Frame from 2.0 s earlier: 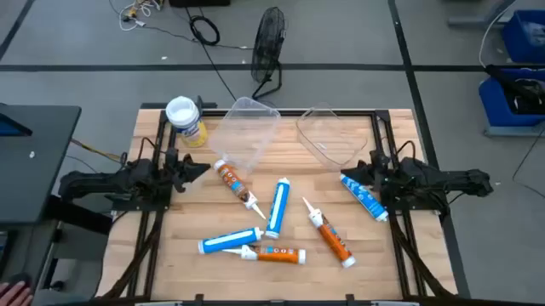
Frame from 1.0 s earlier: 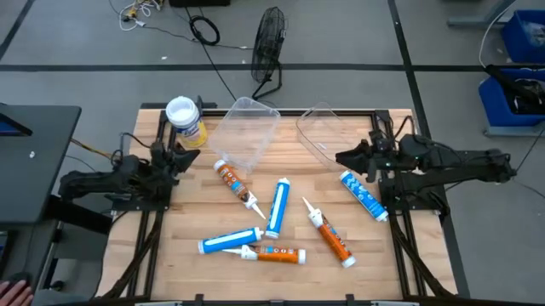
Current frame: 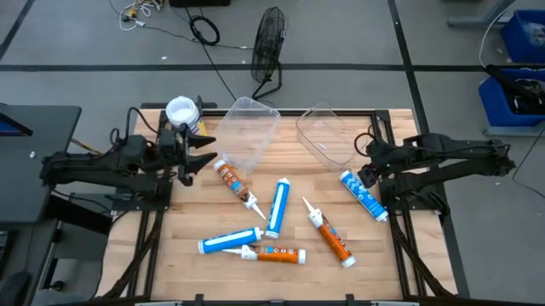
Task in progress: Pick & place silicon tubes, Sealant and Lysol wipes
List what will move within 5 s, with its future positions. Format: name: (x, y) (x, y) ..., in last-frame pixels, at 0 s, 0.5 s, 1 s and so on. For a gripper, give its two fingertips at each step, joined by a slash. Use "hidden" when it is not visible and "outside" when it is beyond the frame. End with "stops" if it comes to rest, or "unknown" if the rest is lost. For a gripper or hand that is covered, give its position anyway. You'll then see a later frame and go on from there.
blue silicone tube: (364, 196) (364, 196) (364, 196) (364, 196) (358, 203) (349, 208) (329, 197) (312, 184) (307, 184) (294, 165) (272, 166)
robot's left gripper: (217, 139)/(218, 153) (217, 137)/(218, 151) (217, 137)/(218, 151) (217, 137)/(218, 151) (217, 137)/(218, 151) (218, 138)/(218, 150) (222, 140)/(222, 153) (242, 150)/(241, 164) (256, 157)/(255, 178) (256, 169)/(252, 186) (263, 173)/(258, 187)
robot's right gripper: (358, 174)/(368, 167) (352, 182)/(362, 173) (351, 192)/(366, 178) (349, 199)/(364, 188) (346, 202)/(355, 196) (337, 207)/(344, 201) (316, 195)/(322, 189) (300, 181)/(303, 177) (295, 171)/(297, 174) (284, 152)/(285, 158) (265, 152)/(266, 160)

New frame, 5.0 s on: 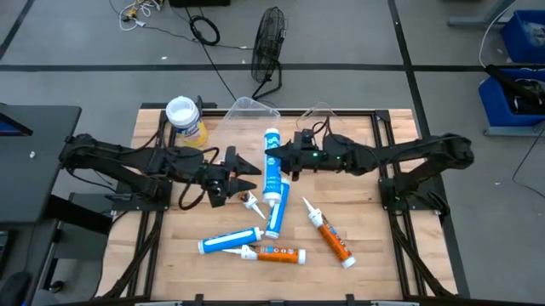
robot's left gripper: (263, 173)/(258, 187) (271, 180)/(265, 193) (278, 181)/(272, 195) (278, 181)/(272, 194) (278, 182)/(272, 194) (282, 183)/(277, 194) (281, 181)/(278, 190) (281, 178)/(278, 188) (279, 166)/(278, 178) (280, 152)/(282, 168) (281, 135)/(283, 144)
robot's right gripper: (265, 152)/(266, 160) (264, 150)/(265, 159) (264, 149)/(264, 157) (264, 149)/(265, 158) (264, 150)/(265, 158) (264, 150)/(265, 159) (264, 149)/(265, 158) (265, 144)/(265, 159) (285, 136)/(289, 147) (321, 138)/(321, 132) (307, 163)/(310, 151)

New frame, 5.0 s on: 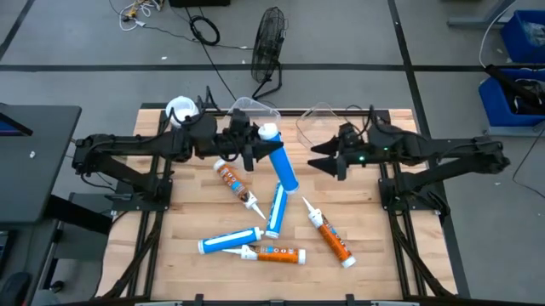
blue silicone tube: (279, 159) (280, 160) (282, 164) (282, 167) (282, 167) (283, 166) (283, 166) (282, 167) (290, 162) (318, 123) (332, 106)
robot's left gripper: (281, 135)/(283, 144) (282, 137)/(285, 146) (285, 141)/(287, 151) (286, 145)/(287, 155) (286, 144)/(288, 154) (286, 142)/(287, 153) (286, 142)/(287, 153) (287, 140)/(287, 154) (274, 125)/(275, 142) (259, 113)/(261, 130) (262, 122)/(264, 139)
robot's right gripper: (307, 163)/(310, 151) (293, 165)/(291, 149) (280, 169)/(277, 153) (266, 170)/(264, 155) (269, 173)/(265, 161) (278, 169)/(273, 156) (276, 167)/(273, 158) (276, 167)/(273, 158) (282, 161)/(281, 152) (310, 119)/(315, 110) (326, 99)/(336, 95)

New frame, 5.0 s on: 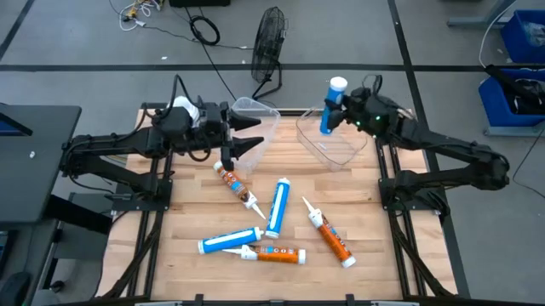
blue silicone tube: (332, 106) (335, 112) (330, 113) (326, 113) (322, 113) stops
robot's left gripper: (262, 122)/(264, 139) (262, 125)/(265, 141) (262, 129)/(265, 145) (262, 132)/(264, 148) (262, 132)/(264, 148) (262, 134)/(264, 150) (262, 134)/(264, 150) (262, 134)/(264, 150) (262, 134)/(264, 150) (257, 139)/(260, 154) (232, 190)/(234, 204)
robot's right gripper: (326, 99)/(336, 95) (330, 104)/(340, 103) (324, 105)/(334, 105) (320, 105)/(330, 103) (317, 107)/(327, 106) (311, 111)/(325, 109) (309, 112)/(323, 108) (310, 109)/(328, 105) (317, 98)/(337, 93) (317, 116)/(328, 104) (316, 156)/(318, 150)

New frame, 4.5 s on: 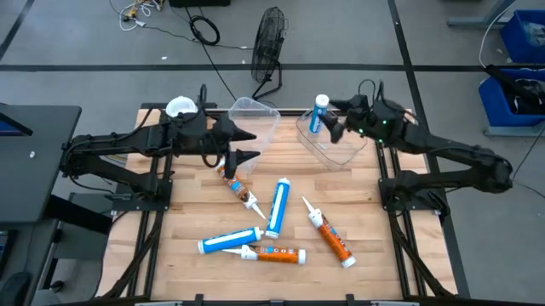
blue silicone tube: (231, 241) (231, 241) (231, 241) (231, 240) (231, 239) (231, 239) (235, 240) (237, 238) (238, 236) stops
blue silicone tube: (278, 208) (278, 208) (278, 208) (278, 208) (278, 208) (278, 208) (279, 208) (283, 209) (287, 210) (290, 210) (294, 211)
robot's left gripper: (257, 139)/(260, 154) (232, 190)/(234, 204) (219, 226)/(224, 241) (215, 237)/(217, 253) (210, 243)/(213, 259) (210, 242)/(214, 256) (214, 244)/(217, 256) (216, 239)/(220, 251) (217, 237)/(220, 249) (220, 235)/(223, 247) (222, 233)/(226, 245)
robot's right gripper: (317, 116)/(328, 104) (316, 156)/(318, 150) (306, 189)/(309, 175) (300, 207)/(302, 186) (297, 206)/(299, 186) (297, 206)/(299, 185) (296, 205)/(300, 185) (298, 202)/(301, 183) (301, 194)/(304, 175) (301, 193)/(303, 174) (306, 192)/(311, 172)

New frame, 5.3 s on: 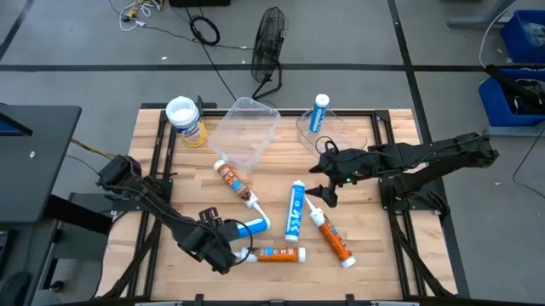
blue silicone tube: (240, 231) (242, 228) (244, 228) (244, 228) (244, 229) (247, 226) (252, 222) (259, 207) (269, 178) (277, 171) (282, 167)
robot's left gripper: (224, 230)/(228, 243) (232, 223)/(236, 236) (233, 223)/(236, 233) (250, 214)/(255, 228) (247, 218)/(253, 235) (249, 223)/(252, 235) (256, 218)/(259, 229) (262, 204)/(267, 216) (275, 170)/(282, 184) (286, 155)/(294, 169) (291, 155)/(298, 170)
robot's right gripper: (305, 192)/(310, 172) (303, 197)/(308, 177) (303, 197)/(307, 177) (308, 202)/(311, 182) (310, 200)/(314, 181) (311, 199)/(316, 179) (324, 196)/(330, 179) (330, 187)/(334, 171) (319, 170)/(320, 154) (310, 159)/(312, 136) (308, 165)/(305, 139)

